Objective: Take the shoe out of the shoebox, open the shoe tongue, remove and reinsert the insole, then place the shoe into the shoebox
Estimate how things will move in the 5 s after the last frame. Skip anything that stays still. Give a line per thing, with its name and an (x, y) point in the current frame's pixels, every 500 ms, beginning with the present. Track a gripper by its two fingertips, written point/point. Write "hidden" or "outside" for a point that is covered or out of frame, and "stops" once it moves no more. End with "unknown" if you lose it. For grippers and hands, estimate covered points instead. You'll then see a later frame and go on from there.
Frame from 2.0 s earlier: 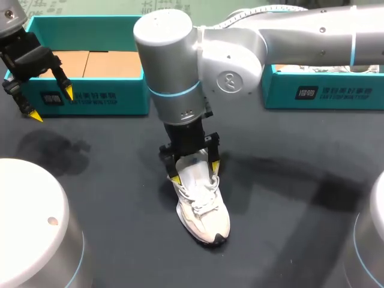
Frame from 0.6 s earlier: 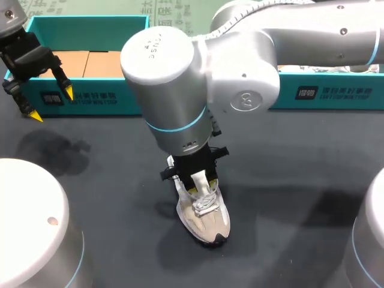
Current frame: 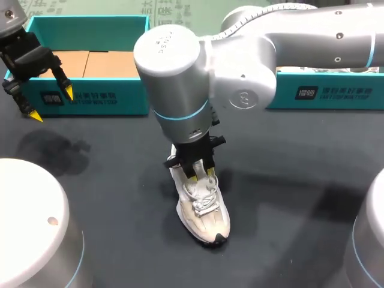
robot's right gripper: (196, 176)/(206, 172) (195, 173)/(204, 169) (196, 171)/(205, 166) (173, 155)/(191, 129) (171, 156)/(179, 124) (176, 145)/(172, 114) (175, 148)/(170, 119) (184, 148)/(176, 120) (186, 150)/(178, 123) (185, 148)/(180, 131) (184, 146)/(181, 138)

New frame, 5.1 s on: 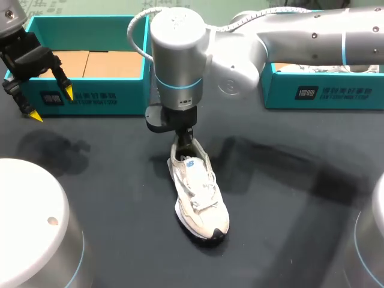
white and beige sneaker: (197, 187) (203, 175) (210, 161) (225, 133) (241, 103) (264, 74) (307, 39) (327, 21) (338, 9) (344, 2) (340, 5)
robot's right gripper: (183, 145)/(182, 140) (189, 134)/(188, 129) (205, 106)/(204, 100) (215, 90)/(215, 84) (236, 41)/(234, 35) (254, 27)/(253, 21) outside outside outside outside outside

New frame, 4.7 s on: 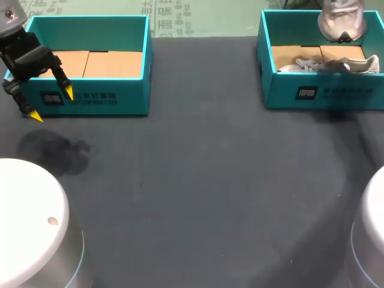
white and beige sneaker: (344, 1) (337, 7) (334, 3) (332, 1) (331, 7) (330, 13) (330, 17) (327, 28) (325, 37) (323, 41) (320, 45)
robot's right gripper: outside outside outside outside outside (376, 8)/(382, 6) (375, 11)/(382, 10) (370, 23)/(376, 22) (371, 32)/(377, 31) (369, 36)/(375, 35) (363, 43)/(369, 43)

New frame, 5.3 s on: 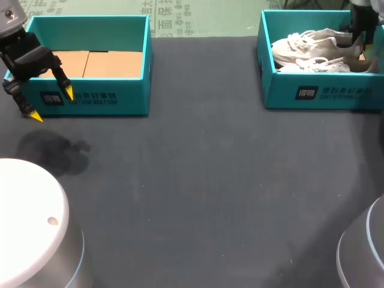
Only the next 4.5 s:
robot's left gripper: (69, 99)/(43, 119) (69, 99)/(43, 119) (69, 99)/(43, 119) (69, 99)/(43, 119) (69, 99)/(43, 119) (69, 99)/(43, 119) (69, 99)/(43, 118) (69, 99)/(43, 119) (67, 97)/(44, 118) (49, 86)/(41, 108)
robot's right gripper: (360, 48)/(365, 48) (361, 48)/(366, 48) (359, 51)/(365, 50) (356, 52)/(364, 51) (353, 45)/(365, 44) (350, 26)/(369, 23) (338, 19)/(369, 14) (325, 29)/(358, 25) (309, 44)/(343, 41) (311, 46)/(345, 44)

